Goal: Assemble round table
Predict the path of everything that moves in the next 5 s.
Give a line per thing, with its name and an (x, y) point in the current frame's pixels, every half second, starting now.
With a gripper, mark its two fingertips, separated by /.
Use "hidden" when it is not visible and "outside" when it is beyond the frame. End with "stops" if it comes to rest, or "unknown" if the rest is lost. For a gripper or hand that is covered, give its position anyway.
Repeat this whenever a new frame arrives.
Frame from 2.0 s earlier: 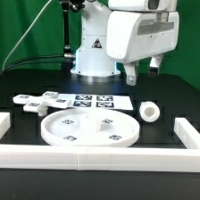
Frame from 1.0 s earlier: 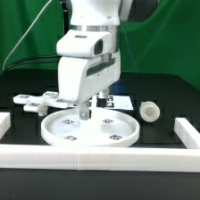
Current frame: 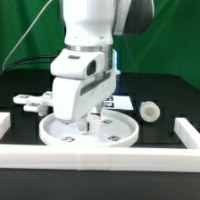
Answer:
white round tabletop: (89, 129) (101, 132) (113, 134) (123, 135) (125, 135) (127, 135) stops
gripper: (85, 131)/(93, 123) (85, 131)/(93, 123) (100, 135)/(107, 126) (123, 138)/(128, 130) (125, 138)/(130, 129) (123, 137)/(131, 123) (126, 110)/(140, 101) (132, 107)/(151, 100) (136, 104)/(163, 100) (147, 105)/(178, 103) (146, 104)/(177, 104)

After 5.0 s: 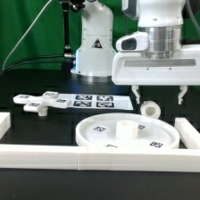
white cylindrical table leg: (150, 110) (150, 110) (150, 110) (150, 110) (150, 110) (151, 110) (152, 109) (152, 101) (151, 82) (150, 72) (150, 66)
gripper: (146, 104)/(177, 104) (138, 103)/(168, 104) (129, 100)/(159, 102) (135, 99)/(164, 101) (138, 107)/(167, 108) (140, 110)/(168, 111) (144, 112)/(162, 112) (143, 103)/(161, 103) (142, 77)/(161, 76) (142, 76)/(160, 76) (144, 63)/(160, 65)

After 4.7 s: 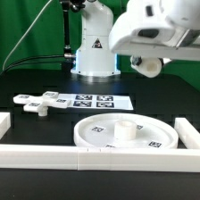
white cylindrical table leg: (148, 66) (151, 67) (159, 67) (163, 70) (167, 72) (152, 71) (145, 77) (134, 90) (129, 100) (132, 104) (131, 104)
gripper: (140, 67)/(159, 68) (145, 65)/(162, 67) (151, 66)/(170, 67) (153, 65)/(173, 65) (158, 68)/(179, 67) (142, 63)/(164, 62) (134, 69)/(156, 68) (124, 79)/(146, 80) (121, 91)/(142, 91) (122, 97)/(143, 97) (121, 98)/(143, 98)

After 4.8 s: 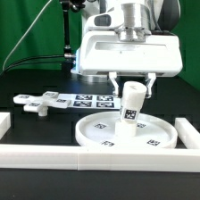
white cylindrical table leg: (132, 104) (129, 105) (126, 105) (126, 105) (126, 105) (126, 105) (126, 105) (125, 105) (126, 105) (127, 105) (130, 105)
gripper: (122, 97)/(143, 97) (116, 94)/(148, 94) (117, 71)/(151, 72) (117, 72)/(151, 72) (117, 77)/(150, 75) (111, 79)/(145, 76) (107, 92)/(140, 89) (115, 97)/(136, 95) (115, 97)/(136, 95) (116, 96)/(137, 96) (122, 96)/(139, 97)

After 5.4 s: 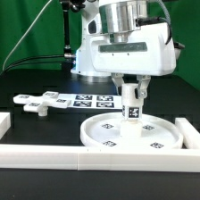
gripper: (125, 96)/(139, 97) (132, 95)/(138, 98) (131, 96)/(135, 99) (128, 99)/(146, 103) (125, 99)/(153, 101) (122, 100)/(155, 98) (121, 101)/(155, 97) (122, 103)/(152, 97) (125, 104)/(146, 96) (130, 106)/(138, 98) (134, 107)/(131, 98)

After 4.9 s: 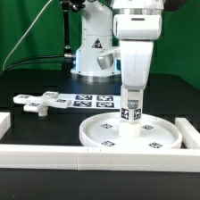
gripper: (133, 107)/(133, 98) (134, 107)/(127, 99) (132, 106)/(128, 100) (126, 105)/(133, 101) (124, 104)/(140, 102) (123, 104)/(143, 102) (121, 104)/(143, 103) (124, 103)/(142, 105) (128, 102)/(141, 106) (124, 104)/(152, 108) (117, 107)/(151, 107)

